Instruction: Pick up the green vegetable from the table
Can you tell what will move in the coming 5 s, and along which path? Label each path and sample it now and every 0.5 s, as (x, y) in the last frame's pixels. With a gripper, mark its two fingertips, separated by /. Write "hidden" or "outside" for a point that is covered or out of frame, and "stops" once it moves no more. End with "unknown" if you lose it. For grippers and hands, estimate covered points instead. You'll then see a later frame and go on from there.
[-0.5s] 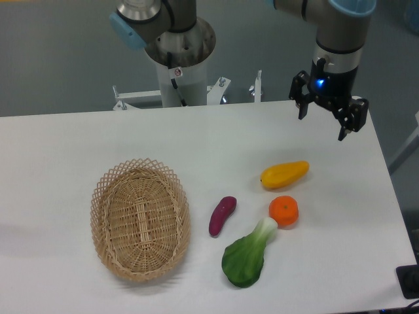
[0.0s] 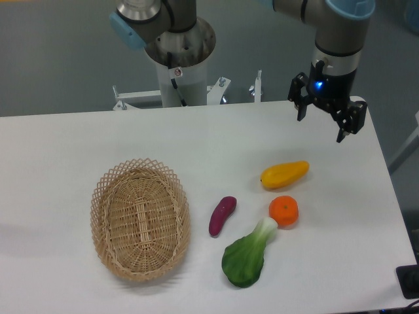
green bok choy: (247, 256) (247, 256) (247, 256) (247, 256) (247, 256) (247, 256) (247, 256) (247, 256) (252, 254) (249, 237) (254, 209)
gripper: (338, 139)/(302, 120) (331, 143)/(295, 124) (323, 145)/(287, 126) (302, 185)/(265, 170) (292, 221)/(258, 206) (282, 229)/(252, 212) (280, 234)/(250, 217) (275, 231)/(259, 222) (280, 230)/(264, 222) (279, 212)/(262, 204) (285, 185)/(267, 177)

